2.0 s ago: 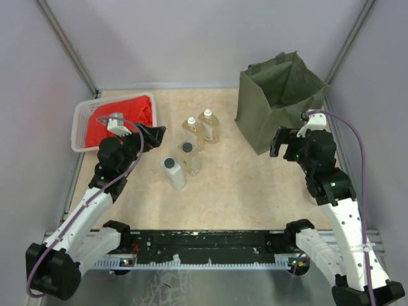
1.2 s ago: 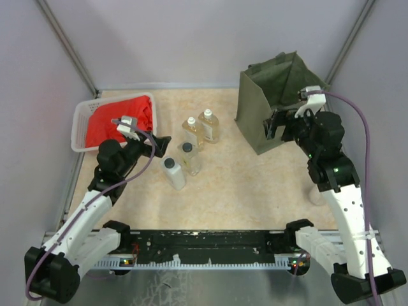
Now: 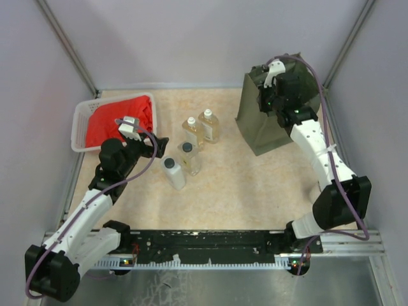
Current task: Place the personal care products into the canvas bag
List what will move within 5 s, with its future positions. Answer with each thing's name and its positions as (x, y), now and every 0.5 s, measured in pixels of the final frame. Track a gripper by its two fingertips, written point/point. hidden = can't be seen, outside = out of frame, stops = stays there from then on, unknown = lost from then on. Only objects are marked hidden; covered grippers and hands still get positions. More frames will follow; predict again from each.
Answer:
green canvas bag: (279, 104) (267, 126) (252, 144) stops
robot's left gripper: (149, 134)/(168, 138) (149, 134)/(168, 138) (149, 134)/(168, 138) (149, 130)/(169, 134) (162, 98)/(180, 104) (172, 90)/(189, 98) (182, 86)/(196, 96) (184, 89)/(197, 98) (191, 94)/(203, 103) (194, 95)/(206, 105) (194, 96)/(206, 106)
robot's right gripper: (257, 99)/(258, 99) (240, 120)/(240, 120) (224, 148)/(230, 145) (225, 143)/(247, 130) (250, 124)/(279, 115) (301, 138)/(333, 145) (314, 158)/(340, 170) (316, 159)/(338, 177) (317, 175)/(336, 194) (315, 177)/(333, 196) (319, 180)/(336, 199)

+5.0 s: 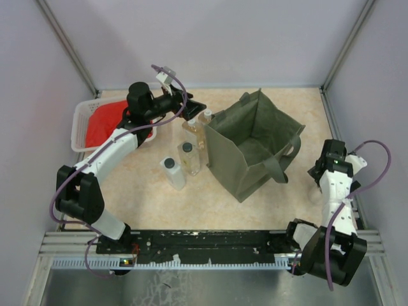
round clear bottle with pale cap: (318, 193) (317, 191) (314, 177) (320, 155) (322, 111) (275, 94) (257, 111) (249, 136) (255, 148) (258, 147) (262, 145)
robot's left gripper: (194, 96)/(206, 106) (193, 97)/(206, 106) (191, 104)/(204, 111) (188, 99)/(202, 108) (188, 100)/(203, 110) (188, 101)/(203, 111) (188, 102)/(203, 112) (185, 104)/(201, 113) (184, 106)/(200, 116) stops
robot's right gripper: (319, 180)/(336, 199) (319, 181)/(332, 194) (314, 167)/(331, 178) (316, 158)/(335, 166) (321, 93)/(344, 98) (274, 90)/(295, 85) (250, 112)/(268, 104) (243, 131)/(260, 124) (249, 141)/(265, 134) (249, 139)/(271, 130) (248, 126)/(272, 117)

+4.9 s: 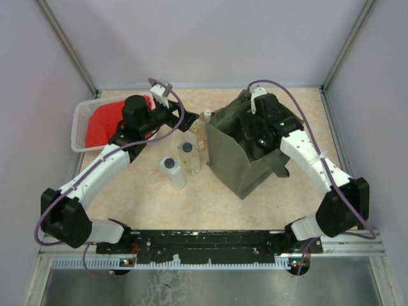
amber bottle with white cap: (209, 126) (209, 126) (209, 126) (209, 126) (209, 126) hidden hidden hidden (228, 87) (261, 91) (255, 133)
robot's left gripper: (182, 105)/(199, 115) (174, 111)/(193, 117) (171, 122)/(190, 127) (169, 126)/(188, 131) stops
robot's right gripper: (249, 131)/(272, 122) (236, 71)/(263, 61) (213, 92)/(231, 78) (203, 111)/(216, 94) (206, 124)/(218, 108) (205, 131)/(214, 117) (205, 126)/(211, 118) (211, 116)/(219, 108) (218, 79)/(229, 71) (256, 81)/(273, 74) (247, 129)/(259, 122)

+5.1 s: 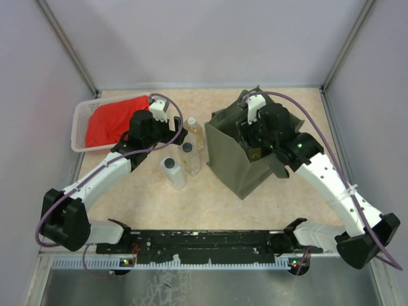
robot's left gripper: (169, 127)/(187, 131) (168, 127)/(187, 132) (169, 128)/(188, 133) (170, 129)/(188, 133) (172, 127)/(190, 132) (169, 123)/(188, 127) (151, 120)/(173, 123) (147, 121)/(169, 123) (147, 124)/(169, 126) (148, 124)/(170, 127) (163, 122)/(182, 128)
robot's right gripper: (242, 135)/(254, 128) (230, 143)/(240, 136) (236, 139)/(247, 134) (237, 143)/(248, 137) (232, 135)/(253, 123) (226, 96)/(252, 81) (186, 101)/(202, 84) (183, 127)/(195, 110) (183, 136)/(194, 121) (187, 136)/(193, 128) (190, 115)/(198, 106)

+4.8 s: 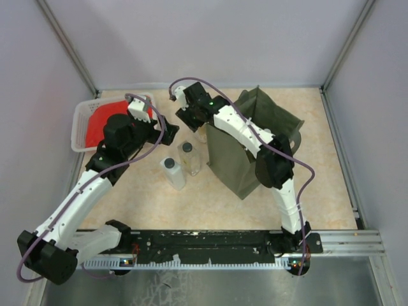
amber bottle with white cap: (198, 128) hidden hidden hidden (275, 118) (247, 133) (246, 141) (247, 145) (247, 143) hidden hidden
robot's left gripper: (159, 122)/(178, 127) (172, 120)/(189, 129) (198, 104)/(209, 116) (211, 108)/(226, 119) (216, 108)/(218, 109) (205, 112)/(206, 114) (203, 111)/(212, 117) (210, 112)/(221, 122) (218, 118)/(218, 118) (214, 116)/(214, 116) (212, 117)/(212, 117)
robot's right gripper: (190, 126)/(198, 118) (199, 78)/(210, 70) (247, 67)/(264, 59) (278, 87)/(296, 81) (258, 101)/(274, 93) (232, 120)/(245, 112) (224, 131)/(235, 123) (229, 132)/(240, 124) (228, 134)/(240, 127) (222, 142)/(232, 135) (216, 152)/(226, 145)

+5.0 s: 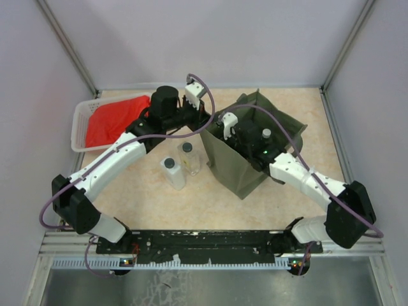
clear bottle with black cap: (189, 159) (189, 159) (189, 159) (189, 159) (189, 159) (189, 159) (189, 159) (188, 159) (195, 166) (209, 165) (234, 138)
robot's left gripper: (212, 117)/(212, 117) (211, 118)/(211, 118) (211, 116)/(211, 116) (205, 111)/(205, 111) (206, 112)/(206, 112) (205, 112)/(205, 112) stops
robot's right gripper: (216, 153)/(226, 146) (214, 157)/(229, 146) (212, 130)/(235, 114) (196, 168)/(215, 146) (181, 180)/(197, 158) (182, 165)/(199, 146) (181, 162)/(197, 145) (182, 157)/(189, 150) (193, 168)/(200, 160) (210, 167)/(220, 158) (230, 133)/(243, 124)

